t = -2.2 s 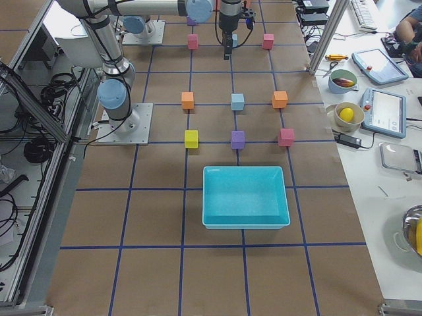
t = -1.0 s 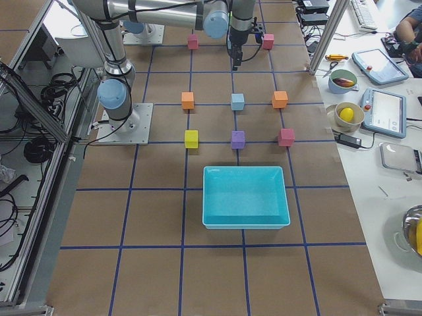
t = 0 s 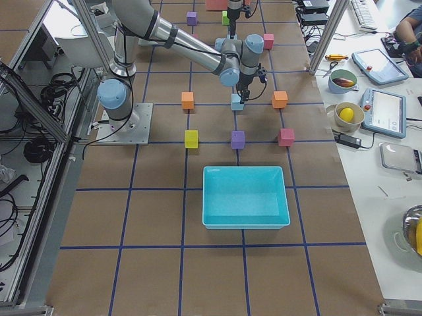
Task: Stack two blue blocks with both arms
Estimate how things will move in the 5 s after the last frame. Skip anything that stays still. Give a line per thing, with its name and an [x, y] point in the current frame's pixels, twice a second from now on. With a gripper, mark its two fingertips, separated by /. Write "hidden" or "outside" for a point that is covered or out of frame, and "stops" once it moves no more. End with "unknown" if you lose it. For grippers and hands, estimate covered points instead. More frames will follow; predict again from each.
light blue block: [237, 101] [237, 99] [237, 97] [233, 88] [226, 73] [224, 70] stops
light blue block: [232, 41] [232, 41] [232, 41] hidden hidden hidden [239, 27] hidden hidden hidden hidden
right gripper: [242, 103]/[241, 96] [240, 102]/[240, 95] [238, 101]/[238, 94] [233, 92]/[233, 86] [226, 76]/[226, 70] [224, 74]/[224, 67] [223, 73]/[223, 66] [225, 72]/[225, 65] [229, 71]/[229, 65] [233, 70]/[233, 64] [233, 69]/[233, 63]
left gripper: [232, 38]/[232, 34] [232, 40]/[232, 35] [233, 41]/[233, 37] [234, 40]/[234, 35] [235, 35]/[235, 30] [237, 32]/[237, 28] [239, 30]/[239, 26] [237, 32]/[237, 28] [235, 36]/[235, 32] [232, 41]/[232, 36] [228, 49]/[228, 43]

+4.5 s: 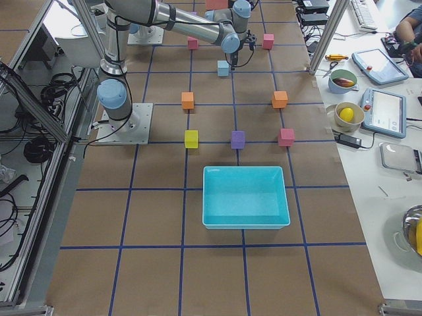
right gripper: [233, 70]/[233, 64] [233, 69]/[233, 63] [233, 68]/[233, 62] [229, 66]/[229, 60] [226, 65]/[226, 59] [224, 64]/[224, 58] [224, 64]/[224, 58] [224, 63]/[224, 57] [225, 59]/[225, 54] stops
left gripper: [231, 41]/[231, 36] [228, 49]/[228, 44] [225, 57]/[225, 51] [224, 59]/[224, 53] [224, 60]/[224, 54] [224, 60]/[224, 54] [224, 58]/[224, 52] [225, 52]/[225, 46] [226, 44]/[226, 39] [226, 38]/[226, 34] [227, 33]/[227, 29]

